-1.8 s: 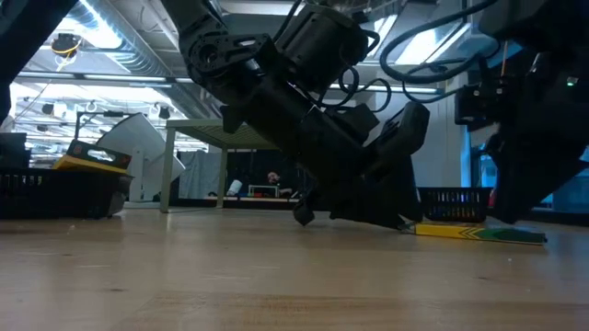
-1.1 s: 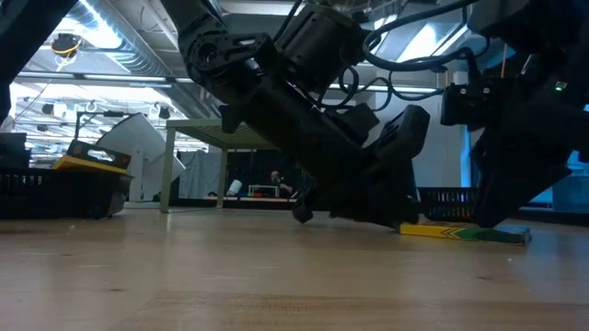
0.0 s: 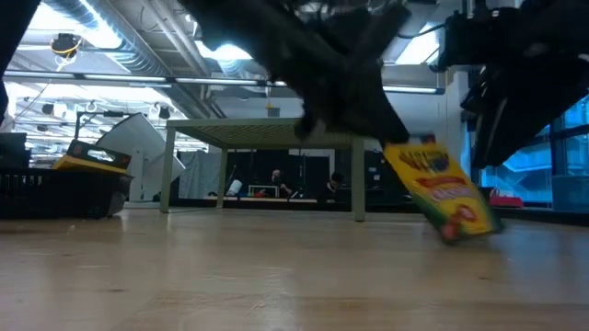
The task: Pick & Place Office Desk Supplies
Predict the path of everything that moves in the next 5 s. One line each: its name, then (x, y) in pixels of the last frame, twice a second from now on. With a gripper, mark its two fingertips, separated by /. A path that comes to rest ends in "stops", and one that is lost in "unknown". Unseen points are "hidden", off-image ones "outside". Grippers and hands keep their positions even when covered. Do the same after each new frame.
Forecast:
yellow and green crayon box: (443, 190) (375, 82) (236, 66) (122, 79) (67, 119) (58, 124) (71, 119) (73, 125) (56, 147) (52, 168) (52, 171)
robot's left gripper: (406, 142)/(406, 142) (352, 37)/(352, 37) outside (120, 52)/(120, 52) (66, 104)/(66, 104) (61, 107)/(61, 107) (84, 90)/(84, 90) (98, 91)/(98, 91) (76, 109)/(76, 109) (68, 111)/(71, 115) (111, 103)/(117, 104)
robot's right gripper: (493, 166)/(479, 169) (513, 165)/(496, 165) (500, 138)/(482, 145) (478, 129)/(464, 135) (477, 128)/(463, 134) (475, 127)/(461, 133) (475, 127)/(461, 133) (476, 126)/(462, 133) (476, 126)/(463, 133) (476, 126)/(463, 133) (479, 62)/(463, 79)

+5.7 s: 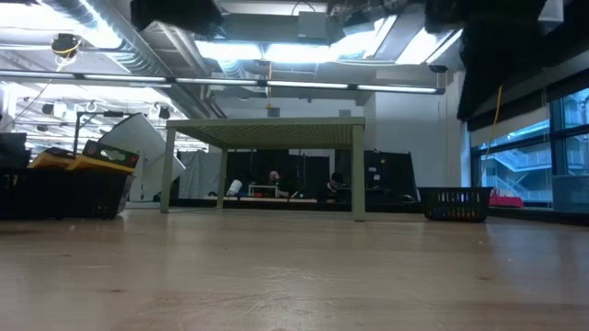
black plastic basket: (455, 204) (455, 204) (455, 204) (455, 204) (463, 201) (445, 144) (377, 75) (361, 87) (344, 99) (338, 104) (338, 104)
robot's left gripper: (215, 37)/(221, 26) (217, 7)/outside (215, 17)/(217, 5) (217, 19)/(219, 9) (217, 19)/(219, 9) (217, 18)/(218, 11) (215, 21)/(216, 14) (213, 24)/(213, 18) (211, 26)/(211, 20) (209, 31)/(208, 26) (89, 109)/(85, 106)
robot's right gripper: (462, 119)/(462, 115) (462, 162)/(466, 153) (452, 182)/(458, 176) (454, 205)/(457, 201) (455, 202)/(456, 201) (448, 139)/(448, 139) (370, 62)/(370, 62) (340, 88)/(341, 88) (339, 87)/(339, 88) (334, 83)/(336, 86) (341, 60)/(343, 64)

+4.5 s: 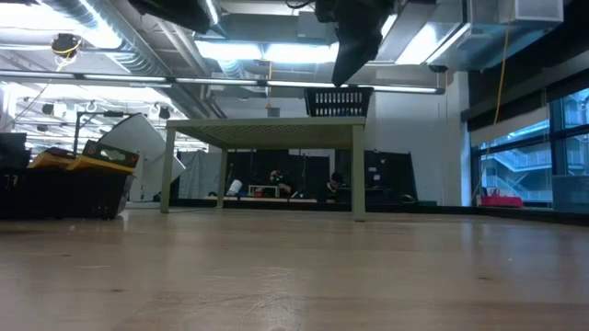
yellow and green crayon box: (52, 171) (52, 171) (52, 171) (52, 171) (52, 171) (53, 170) (71, 146) (133, 43) (202, 46) (221, 87) (230, 97)
yellow and green crayon box: (98, 170) (98, 170) (98, 170) (98, 170) (98, 170) (100, 169) (112, 146) (157, 42) (214, 45) (234, 86) (242, 96)
black plastic basket: (56, 194) (56, 194) (56, 194) (56, 194) (56, 194) (58, 193) (76, 173) (146, 80) (205, 70) (218, 105) (222, 109)
robot's left gripper: (209, 31)/(208, 26) (89, 109)/(85, 106) (39, 110)/(18, 109) outside outside outside (3, 174)/(3, 174) (91, 67)/(91, 67) (182, 66)/(182, 66) (197, 106)/(197, 106) (202, 104)/(205, 105)
robot's right gripper: (334, 83)/(336, 86) (341, 60)/(343, 64) (342, 59)/(344, 64) (342, 59)/(344, 64) (341, 59)/(343, 63) (341, 59)/(343, 63) (341, 59)/(343, 63) (346, 60)/(347, 64) (353, 35)/(354, 41) (356, 32)/(357, 38) (357, 32)/(356, 38)

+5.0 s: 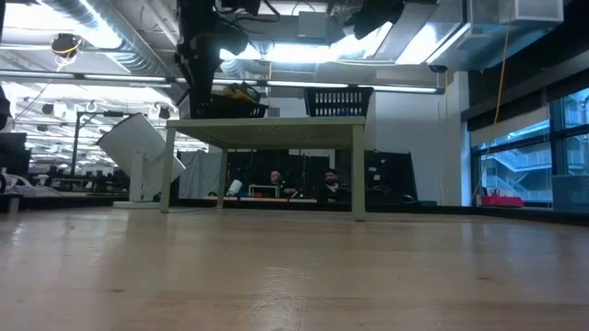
yellow and green crayon box: (242, 96) (242, 96) (242, 96) (234, 98) (236, 99) (248, 99) (262, 98) (277, 97) (286, 102) (287, 103) hidden
black plastic basket: (222, 109) (222, 109) (222, 109) (212, 110) (212, 110) (225, 107) (241, 103) (257, 100) (263, 105) (264, 107) (271, 106)
robot's left gripper: (202, 104)/(205, 105) (197, 70)/(191, 69) (189, 83)/(180, 81) (191, 104)/(181, 104) (189, 104)/(188, 105) (221, 101)/(221, 101) (244, 96)/(244, 96) (261, 91)/(261, 91) (267, 89)/(266, 88) (239, 82)/(239, 84) (226, 111)/(226, 111)

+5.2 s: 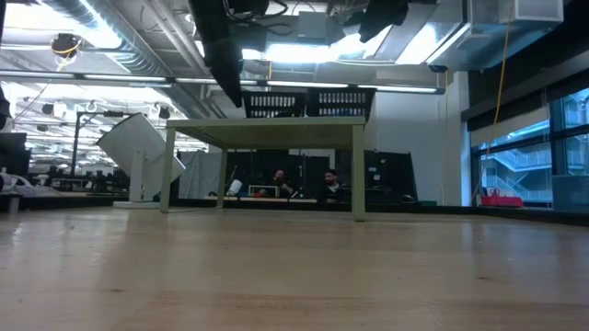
black plastic basket: hidden hidden hidden hidden hidden hidden hidden hidden hidden (136, 29) (155, 28)
robot's left gripper: (239, 108)/(239, 107) (217, 103)/(217, 103) (160, 71)/(165, 57) (23, 26)/outside outside outside outside outside outside outside outside
robot's right gripper: (362, 35)/(362, 41) (363, 35)/(363, 42) (363, 35)/(362, 42) (355, 26)/(354, 33) (355, 24)/(355, 32) (361, 8)/(359, 17) stops

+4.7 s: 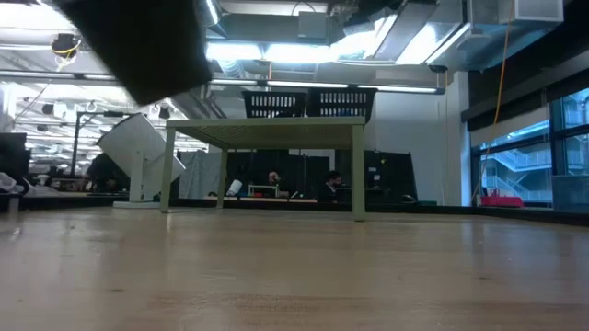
black plastic basket: (136, 29) (168, 27) (199, 24) (197, 63) (195, 96) (204, 102) (210, 102) (215, 103) (215, 108) stops
robot's left gripper: outside outside outside (188, 47)/(188, 47) (197, 87)/(197, 87) (213, 96)/(213, 96) (216, 97)/(215, 98) (216, 96)/(216, 97) (216, 95)/(215, 97) (220, 65)/(218, 66) (226, 31)/(227, 25)
robot's right gripper: (363, 8)/(360, 18) (364, 9)/(362, 19) (373, 15)/(371, 25) (373, 15)/(371, 25) (371, 14)/(368, 23) (370, 15)/(367, 24) (370, 16)/(367, 24) (370, 16)/(367, 24) (370, 16)/(367, 24) (370, 16)/(367, 24) (369, 21)/(369, 29)

